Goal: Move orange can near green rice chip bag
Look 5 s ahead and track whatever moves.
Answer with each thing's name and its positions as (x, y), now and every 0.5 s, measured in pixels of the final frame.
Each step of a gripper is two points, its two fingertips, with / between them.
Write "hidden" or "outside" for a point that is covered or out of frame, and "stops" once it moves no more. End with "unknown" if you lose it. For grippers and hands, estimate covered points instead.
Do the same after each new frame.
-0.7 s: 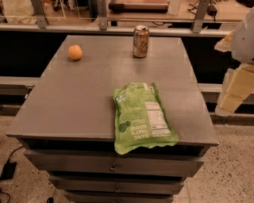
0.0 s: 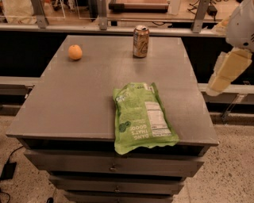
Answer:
orange soda can: (141, 41) (141, 41) (141, 41) (141, 41) (141, 41) (141, 41) (141, 41) (141, 41) (141, 41) (142, 40) (146, 38)
robot gripper with yellow fingers: (210, 92)/(213, 30) (203, 74)/(206, 26) (196, 55)/(199, 22) (184, 38)/(189, 15) (162, 23)/(171, 5) (148, 19)/(158, 4) (136, 25)/(147, 11) (131, 34)/(140, 22) (131, 37)/(138, 28) (134, 36)/(138, 30) (140, 34)/(143, 27)

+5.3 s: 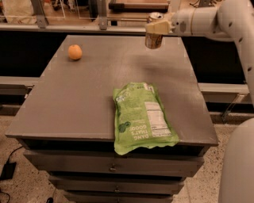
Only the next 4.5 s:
orange soda can: (154, 31) (155, 26) (149, 29) (137, 43) (121, 67) (107, 82) (100, 93) (98, 100) (97, 103) (100, 107)
robot gripper with yellow fingers: (147, 28)/(150, 20) (146, 25)/(148, 16) (141, 29)/(142, 18) (129, 44)/(130, 32) (114, 70)/(114, 54) (102, 87)/(98, 68) (95, 99)/(90, 78) (93, 107)/(86, 84) (91, 111)/(83, 89) (106, 122)/(89, 79)

